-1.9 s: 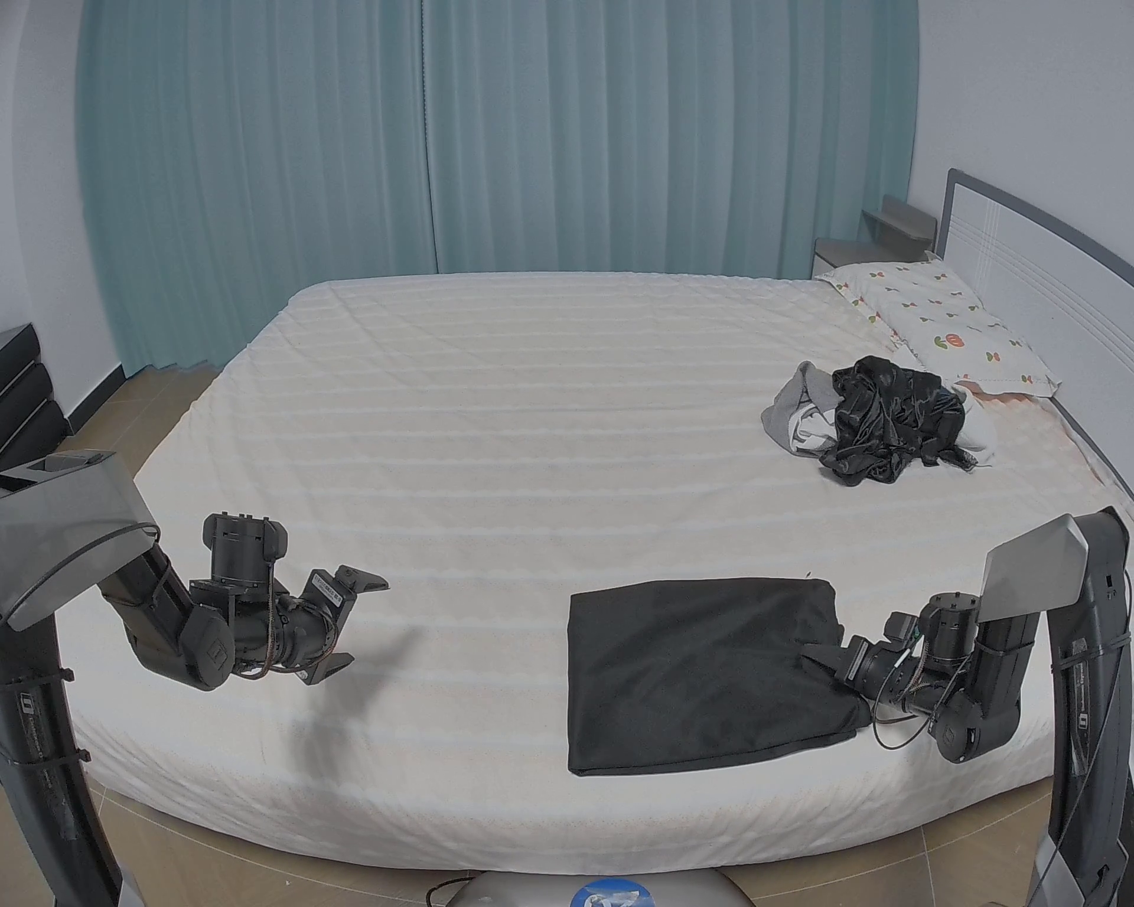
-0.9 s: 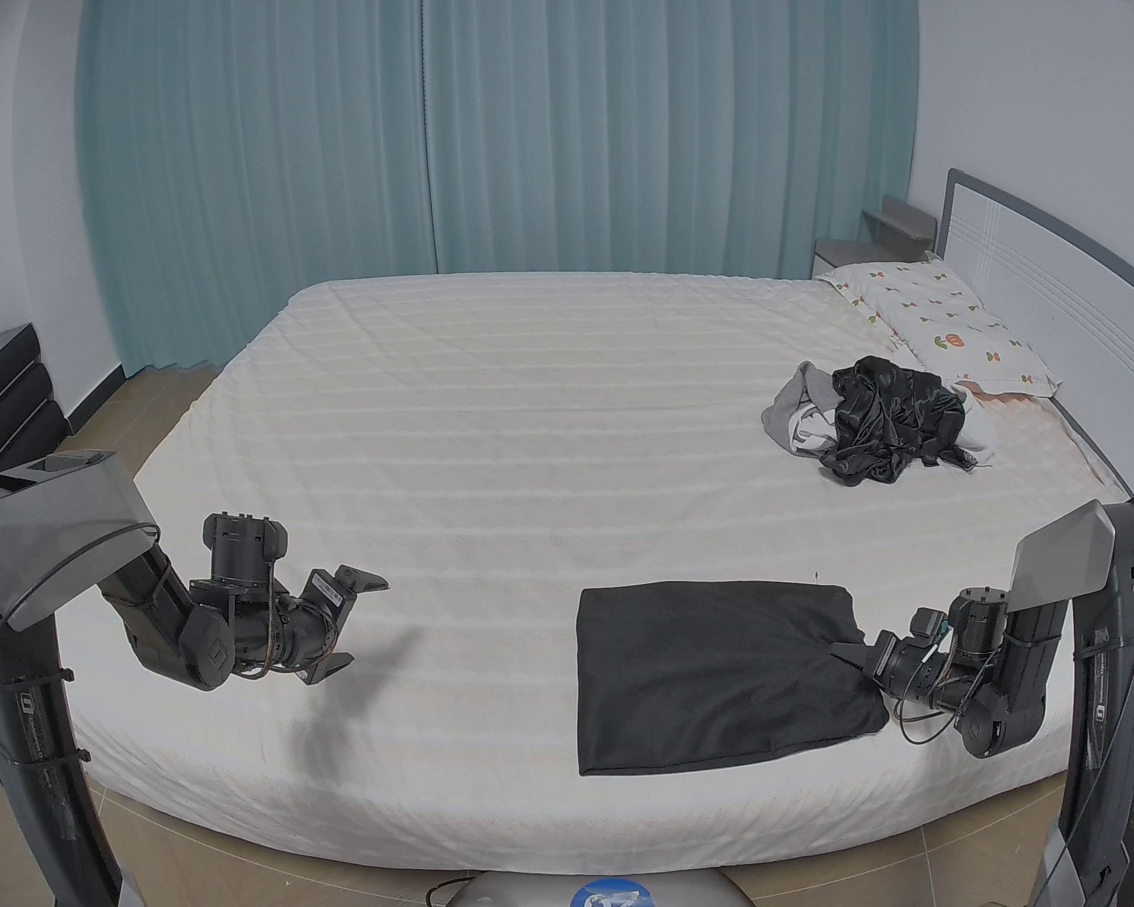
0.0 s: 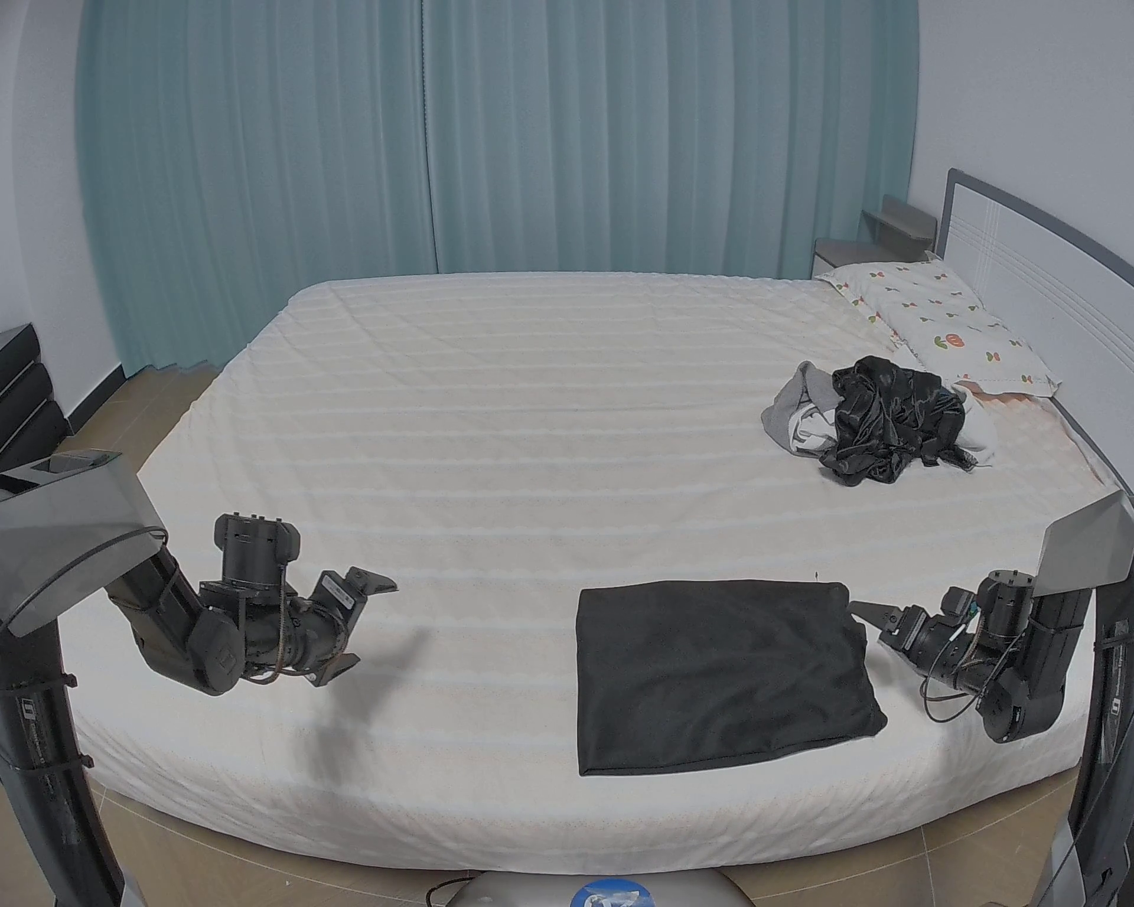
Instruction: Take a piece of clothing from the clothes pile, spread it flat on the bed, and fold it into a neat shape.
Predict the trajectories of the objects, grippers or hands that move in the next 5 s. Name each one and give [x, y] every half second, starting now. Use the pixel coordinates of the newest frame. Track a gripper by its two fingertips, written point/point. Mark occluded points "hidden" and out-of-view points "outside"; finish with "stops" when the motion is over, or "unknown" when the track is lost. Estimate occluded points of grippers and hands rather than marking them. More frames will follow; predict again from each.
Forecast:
black folded garment: [723, 677] [723, 677] [696, 678] [650, 684] [650, 691] [650, 691] [650, 690] [648, 690] stops
robot's left gripper: [369, 658]/[407, 589] [431, 677]/[476, 607] [463, 670]/[510, 599] [456, 675]/[523, 634] [486, 682]/[555, 649] [494, 686]/[564, 655] [523, 667]/[528, 665] [512, 674]/[516, 672] [504, 671]/[508, 669] [498, 668]/[502, 666] [492, 671]/[496, 668]
robot's right gripper: [857, 598]/[887, 628] [879, 579]/[907, 613] [878, 582]/[905, 616] [872, 589]/[900, 623] [862, 597]/[890, 630] [854, 602]/[883, 634] stops

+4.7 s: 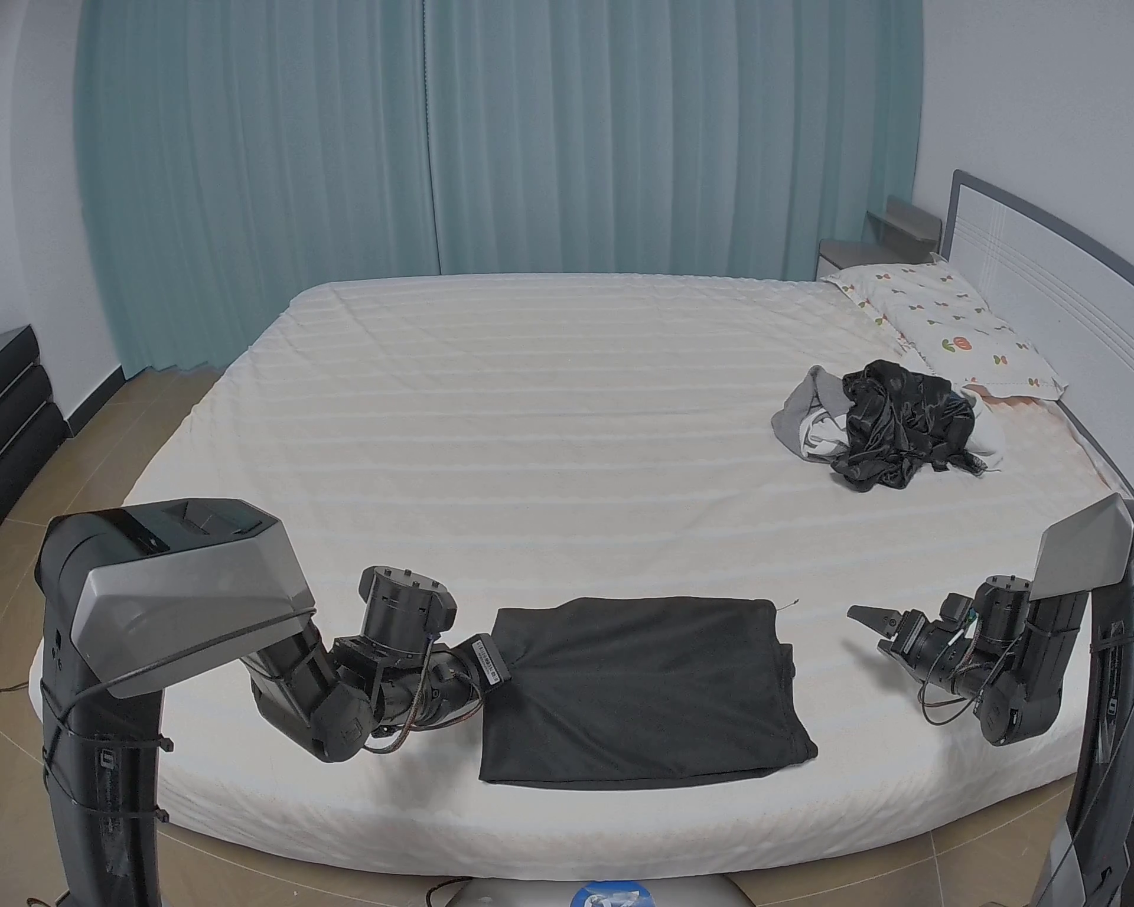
robot's left gripper: [495, 667]/[499, 665] [491, 672]/[495, 669] [489, 678]/[493, 676] [491, 682]/[495, 679] [477, 695]/[504, 681] [446, 675]/[508, 633] [468, 629]/[526, 584] [486, 638]/[543, 597] [498, 619]/[501, 617] [485, 617]/[488, 615] [436, 623]/[489, 573]
robot's right gripper: [854, 605]/[883, 637] [853, 605]/[882, 637] [851, 606]/[881, 638] [851, 606]/[880, 638] [851, 606]/[881, 638] [853, 603]/[882, 635] [834, 613]/[865, 644] [828, 623]/[859, 652] [830, 622]/[861, 652] [832, 620]/[863, 650] [844, 594]/[875, 625]

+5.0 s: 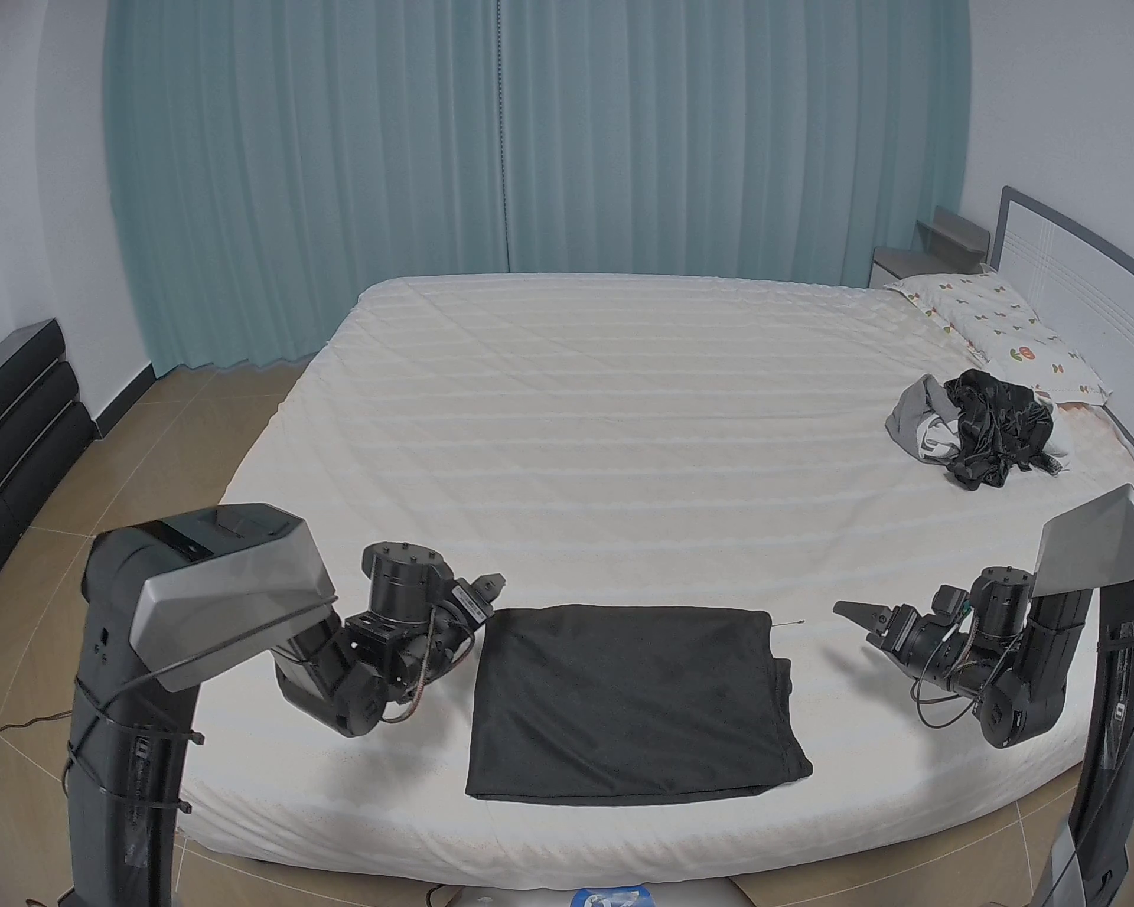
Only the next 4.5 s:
robot's left gripper: [436, 623]/[489, 573] [358, 560]/[416, 506] [215, 507]/[284, 459] [112, 541]/[179, 499] [24, 640]/[82, 627] outside/[49, 705] outside/[21, 706] outside/[58, 747] [54, 755]/[132, 797] [54, 755]/[133, 798]
robot's right gripper: [844, 594]/[875, 625] [920, 521]/[949, 556] [1034, 509]/[1062, 526] [1047, 666]/[1073, 654] [1056, 818]/[1093, 752] [1049, 802]/[1115, 733] [1055, 775]/[1121, 718] [1086, 741]/outside [1069, 758]/[1129, 722] [1066, 761]/[1126, 723]

